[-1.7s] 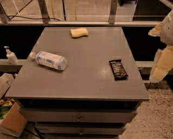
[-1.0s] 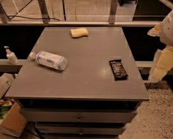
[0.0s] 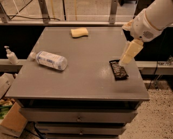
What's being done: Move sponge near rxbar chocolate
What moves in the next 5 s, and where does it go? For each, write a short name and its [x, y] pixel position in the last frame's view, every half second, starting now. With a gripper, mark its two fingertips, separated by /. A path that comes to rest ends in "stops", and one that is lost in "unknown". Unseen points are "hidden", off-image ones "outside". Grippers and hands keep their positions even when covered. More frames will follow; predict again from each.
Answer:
robot gripper: [121, 65]/[123, 27] [110, 56]/[115, 24] [103, 49]/[111, 22] [102, 49]/[110, 22] [99, 46]/[108, 22] [94, 42]/[106, 23] [89, 39]/[104, 23] [85, 38]/[99, 25] [82, 38]/[96, 25] [79, 37]/[93, 26] [80, 36]/[89, 28]

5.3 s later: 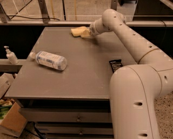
yellow sponge: [79, 32] [80, 31] [82, 28] [87, 30] [94, 32] [103, 36] [112, 41] [118, 46] [120, 49] [119, 53] [117, 54]
robot gripper: [81, 36]/[86, 30] [86, 33]/[86, 31] [89, 31]/[89, 28] [95, 32]/[94, 29] [102, 34]/[102, 31] [112, 38]/[112, 35] [121, 43]/[121, 40] [128, 46]/[127, 44] [130, 49]/[129, 47] [129, 53]/[128, 50] [127, 54]/[127, 51]

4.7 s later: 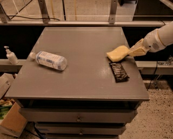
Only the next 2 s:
robot gripper: [128, 54]/[128, 51] [127, 54]/[126, 51] [129, 56]/[130, 47] [133, 59]/[137, 41] [137, 62]/[144, 35]

